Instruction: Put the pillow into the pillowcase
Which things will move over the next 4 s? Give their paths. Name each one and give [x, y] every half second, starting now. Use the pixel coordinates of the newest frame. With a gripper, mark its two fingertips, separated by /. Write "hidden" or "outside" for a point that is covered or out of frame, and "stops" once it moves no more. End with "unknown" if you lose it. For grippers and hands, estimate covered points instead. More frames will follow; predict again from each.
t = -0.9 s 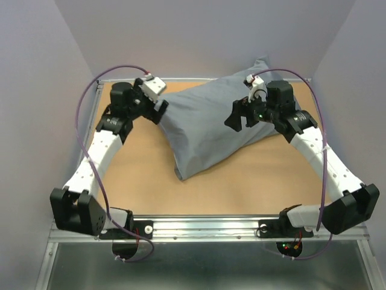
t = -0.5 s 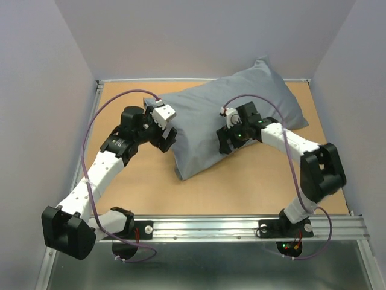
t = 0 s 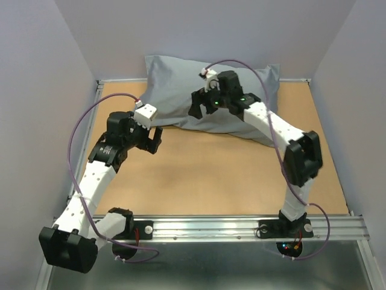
pillow in grey pillowcase: [212, 98] [212, 98] [212, 98] [211, 98] [208, 105] [211, 121] [210, 108] [209, 103] [209, 103]
robot's left gripper: [143, 130]/[161, 140] [125, 126]/[141, 131] [131, 129]/[145, 134] [141, 126]/[141, 126] [124, 97]/[124, 97] [126, 74]/[126, 74] [103, 73]/[123, 75] [120, 125]/[139, 129] [119, 137]/[138, 142]
robot's right gripper: [189, 113]/[203, 105] [258, 133]/[277, 129] [265, 145]/[281, 142] [267, 140]/[267, 140] [296, 101]/[296, 101] [296, 82]/[296, 82] [290, 77]/[312, 75] [272, 129]/[291, 126] [270, 146]/[288, 143]

